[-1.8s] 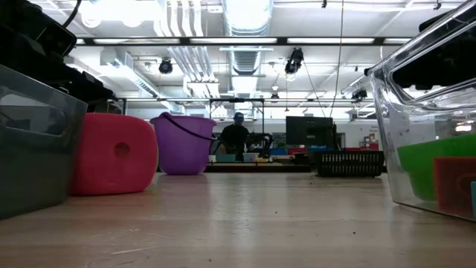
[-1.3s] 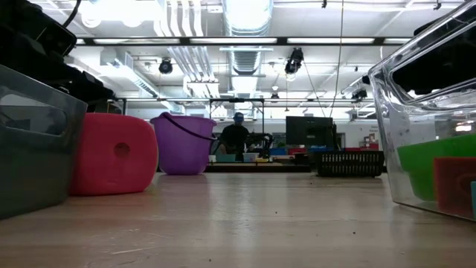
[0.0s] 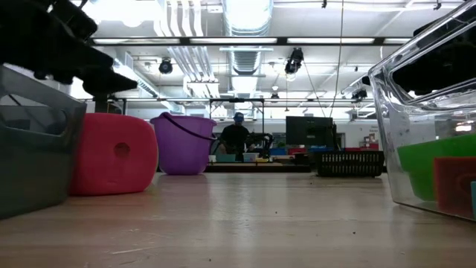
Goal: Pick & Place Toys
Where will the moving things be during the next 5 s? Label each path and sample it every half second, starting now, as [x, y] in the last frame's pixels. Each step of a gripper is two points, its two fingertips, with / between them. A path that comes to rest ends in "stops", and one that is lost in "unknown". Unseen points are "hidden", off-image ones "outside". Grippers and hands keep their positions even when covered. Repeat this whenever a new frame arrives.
green foam die: hidden hidden hidden hidden hidden [138, 154] [138, 145] [151, 118] [132, 67] [68, 21] [17, 31]
robot's left gripper: [136, 86]/[113, 65] [151, 104]/[133, 106] [135, 125]/[108, 137] [134, 137]/[107, 156] [129, 146]/[115, 159] [126, 148]/[116, 158] [128, 134]/[122, 140] [139, 106]/[138, 106] [123, 69]/[120, 66] [53, 18]/[38, 9] outside
robot's right gripper: [371, 80]/[363, 82] [371, 80]/[363, 83] [370, 86]/[362, 88] stops

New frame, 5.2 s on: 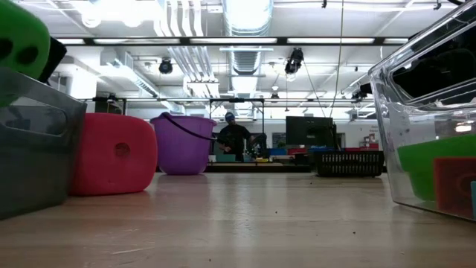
green foam die: [9, 54] [17, 68] [25, 102] [28, 140] stops
pink foam die: [112, 154] [112, 154] [112, 154] [113, 154] [113, 154] [113, 154] [113, 154] [113, 154] [116, 154] [127, 154] [143, 155]
robot's left gripper: outside outside [14, 66]/outside [79, 66]/[35, 42] [112, 96]/[82, 98] [131, 75]/[110, 80] [130, 83]/[96, 92] [128, 92]/[89, 106] [125, 105]/[79, 120] [136, 106]/[106, 123] [144, 98]/[117, 116]

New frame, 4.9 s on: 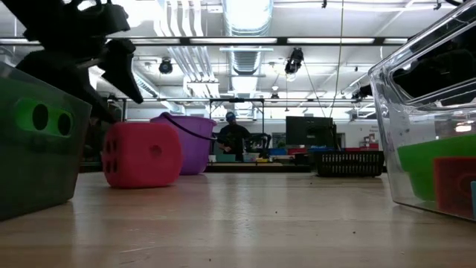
pink foam die: [142, 155] [148, 155] [153, 156] [157, 154] [162, 153] [166, 151] [172, 153] [178, 154] stops
robot's left gripper: [142, 102]/[116, 122] [151, 109]/[120, 122] [159, 117]/[127, 128] [163, 125]/[132, 135] [167, 141]/[139, 154] [163, 143]/[148, 149] [164, 120]/[151, 121] [164, 100]/[162, 100] [179, 91]/[169, 84] [180, 126]/[172, 114] [185, 142]/[178, 140]

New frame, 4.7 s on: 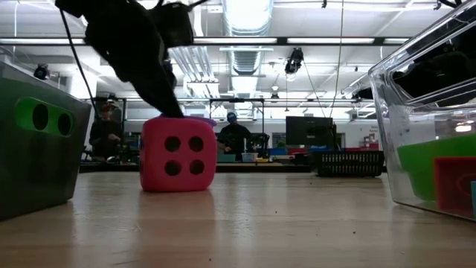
pink foam die: [178, 154] [180, 154] [180, 154] [179, 154] [172, 155] [171, 150] [177, 148] [180, 148] [176, 129] [127, 82] [49, 25]
robot's left gripper: [185, 122]/[178, 111] [184, 144]/[175, 146] [180, 145]/[173, 146] [180, 142]/[179, 142] [183, 97]/[165, 84] [183, 124]/[169, 127] [180, 139]/[170, 156] [180, 143]/[175, 153] [186, 112]/[182, 120] [163, 67]/[157, 68] outside

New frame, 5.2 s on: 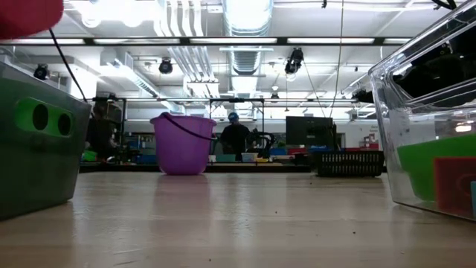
green foam die: [28, 140] [28, 140] [39, 142] stops
robot's left gripper: outside outside outside outside outside [53, 3]/outside [85, 47]/[14, 13] [95, 47]/[47, 21] [97, 51]/[50, 27] [96, 52]/[49, 26] [95, 52]/[46, 26]
robot's right gripper: [365, 98]/[358, 100] [365, 98]/[358, 100] [365, 98]/[358, 100] [365, 98]/[358, 100] [365, 98]/[358, 100] [364, 97]/[358, 98] [364, 96]/[358, 98] [366, 76]/[359, 80] [378, 60]/[369, 65] [370, 69]/[363, 73] [370, 75]/[363, 79]

